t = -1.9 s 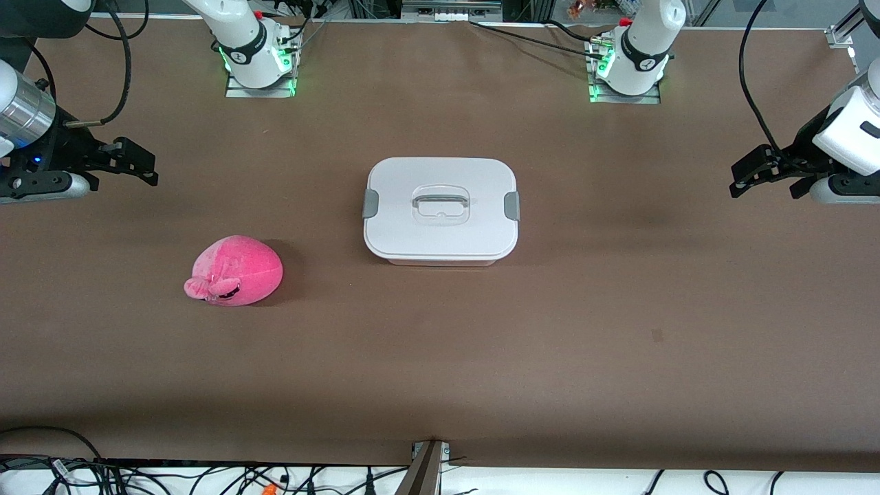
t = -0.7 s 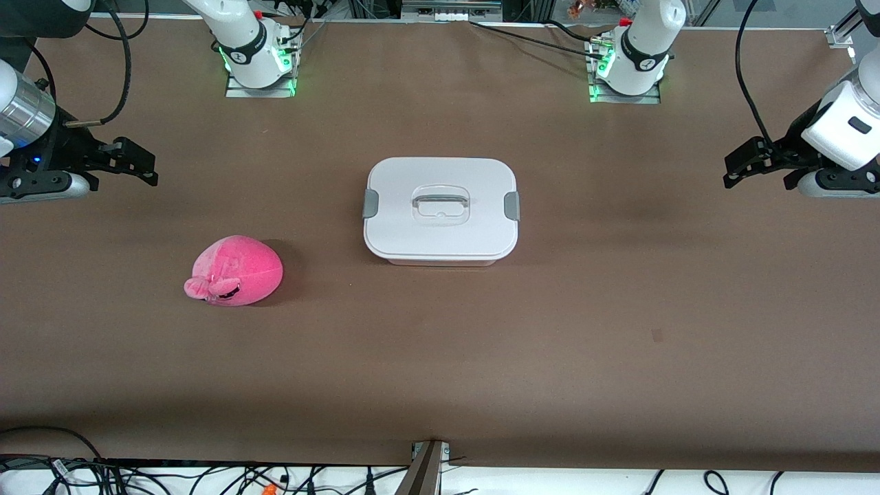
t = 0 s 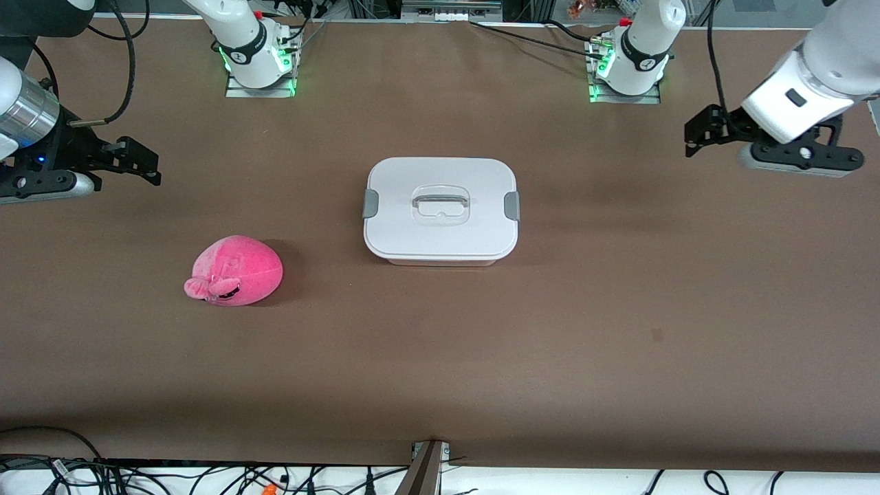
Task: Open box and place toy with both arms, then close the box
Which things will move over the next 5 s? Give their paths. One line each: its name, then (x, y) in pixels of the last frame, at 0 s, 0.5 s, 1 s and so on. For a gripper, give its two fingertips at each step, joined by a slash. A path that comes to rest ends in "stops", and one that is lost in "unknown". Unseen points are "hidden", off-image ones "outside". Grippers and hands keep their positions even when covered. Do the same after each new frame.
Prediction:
white box lid with gray clips: (441, 208) (441, 208) (441, 208) (441, 208) (449, 205) (461, 200) (482, 194) (557, 206) (646, 234) (719, 245) (724, 245)
pink plush toy: (235, 271) (235, 271) (235, 271) (235, 271) (235, 271) (235, 271) (236, 271) (236, 274) (248, 272) (324, 246) (392, 215)
robot's left gripper: (686, 151)/(743, 158) (586, 145)/(631, 172) (471, 167)/(494, 204) (443, 194)/(456, 225) (444, 210)/(446, 215) (445, 204)/(446, 207) (477, 189)/(478, 191) (550, 195)/(552, 198) (649, 231)/(650, 234) (730, 245)/(731, 249) (734, 245)/(735, 248)
robot's right gripper: (102, 185)/(156, 181) (102, 185)/(157, 180) (103, 186)/(157, 182) (136, 215)/(187, 209) (173, 244)/(218, 238) (196, 254)/(236, 249) (209, 263)/(238, 260) (222, 264)/(226, 263) (218, 269)/(222, 268) (308, 236)/(311, 234) (395, 192)/(397, 189)

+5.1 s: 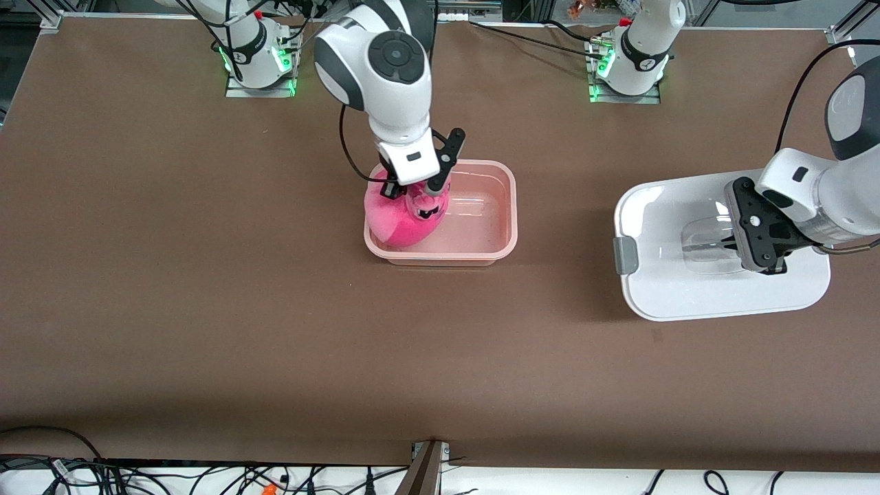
white box lid with gray clips: (722, 245) (703, 243) (679, 241) (678, 241) (677, 241) (619, 233) (550, 225) (506, 221) (463, 217) (442, 214) (442, 211)
pink plush toy: (406, 208) (411, 205) (419, 216) (432, 218) (444, 219) (448, 220) (448, 220) hidden hidden hidden hidden
robot's left gripper: (729, 245)/(730, 248) (707, 243)/(708, 247) (687, 242)/(688, 245) (689, 242)/(689, 245) (689, 242)/(689, 245) (656, 235)/(656, 238) (537, 223)/(537, 226) (460, 211)/(460, 213) (450, 213)/(450, 215) (443, 208)/(443, 210) (443, 206)/(443, 208)
robot's right gripper: (401, 191)/(402, 188) (408, 188)/(409, 185) (418, 210)/(420, 205) (435, 229)/(450, 202) (373, 230)/(405, 200) (187, 227)/(243, 207) (123, 192)/(180, 182) (111, 191)/(167, 184) (103, 186)/(160, 182) (101, 189)/(157, 187) (89, 189)/(146, 188)

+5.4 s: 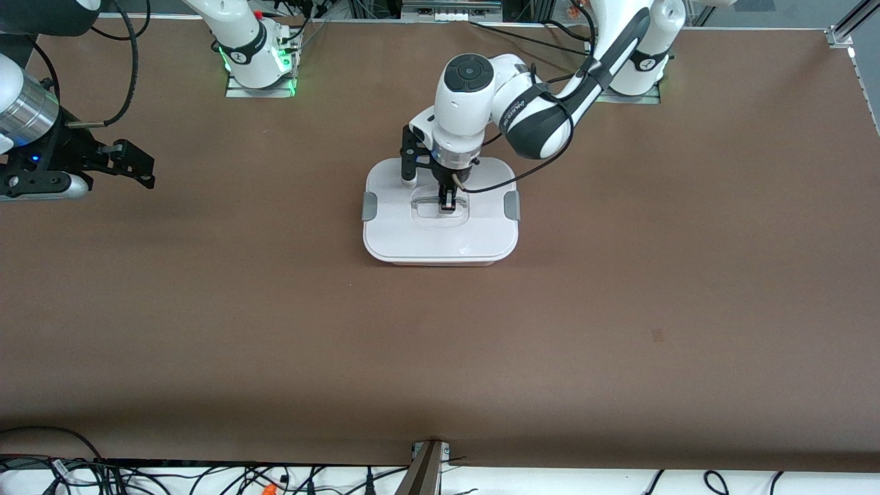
robot's left gripper: (443, 204)/(443, 206) (444, 202)/(444, 205) (445, 201)/(445, 203) (446, 201)/(446, 203) (446, 201)/(446, 204) (447, 187)/(448, 212) (479, 173)/(489, 210) (571, 184)/(602, 222) (649, 207)/(693, 244) (701, 205)/(752, 237) (722, 197)/(780, 208)

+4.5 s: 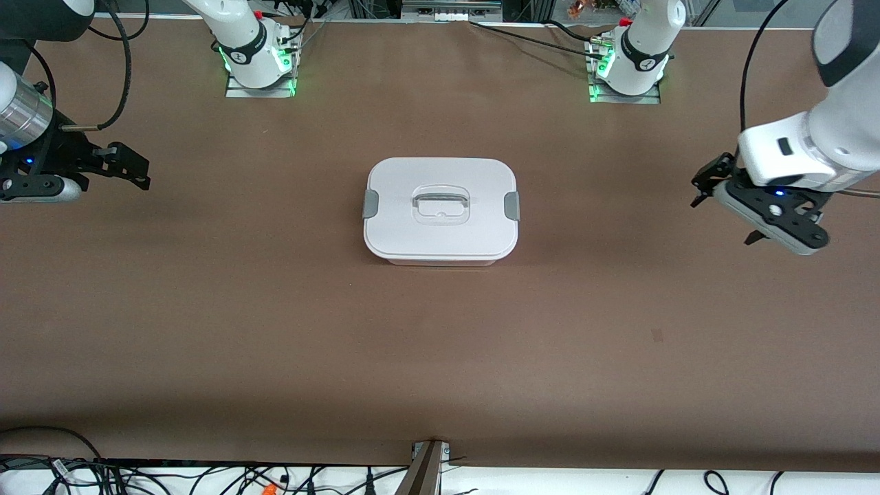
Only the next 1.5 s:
robot's left gripper: (697, 204)/(747, 238) (721, 201)/(779, 212) (732, 181)/(789, 186) (726, 184)/(781, 183)

